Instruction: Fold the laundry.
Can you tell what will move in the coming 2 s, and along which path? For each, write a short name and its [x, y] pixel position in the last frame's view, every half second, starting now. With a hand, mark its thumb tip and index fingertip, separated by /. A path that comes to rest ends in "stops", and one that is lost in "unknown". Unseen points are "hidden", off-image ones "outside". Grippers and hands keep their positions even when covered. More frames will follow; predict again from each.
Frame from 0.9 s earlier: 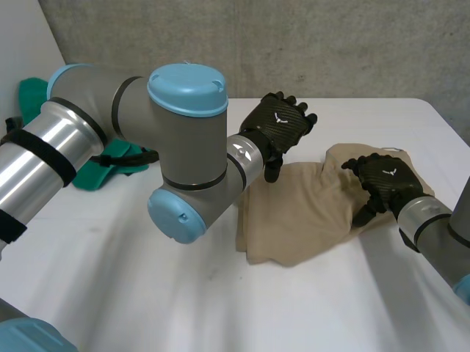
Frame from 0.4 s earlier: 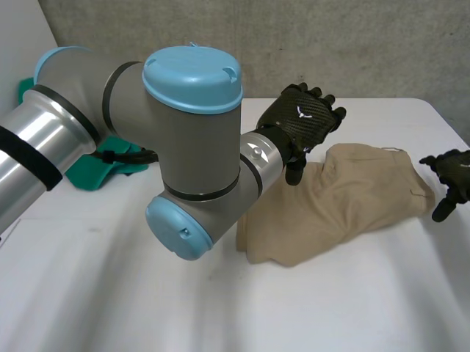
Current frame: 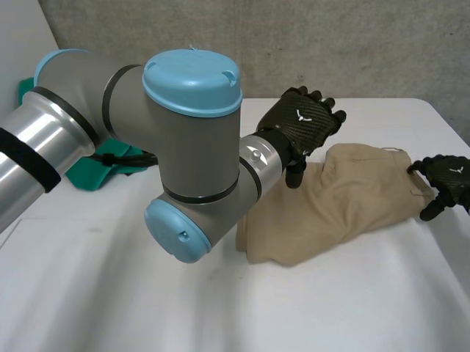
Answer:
tan shorts: [325, 201] [332, 201] [295, 211] [298, 213] [301, 215]
left robot hand: [293, 185]/[342, 117] [268, 169]/[309, 94] [221, 149]/[254, 73] [247, 175]/[268, 120] [274, 202]/[282, 167]
right robot hand: [424, 216]/[409, 170] [430, 172]/[416, 153] [256, 230]/[236, 199] [294, 229]/[265, 190] [332, 227]/[294, 180]

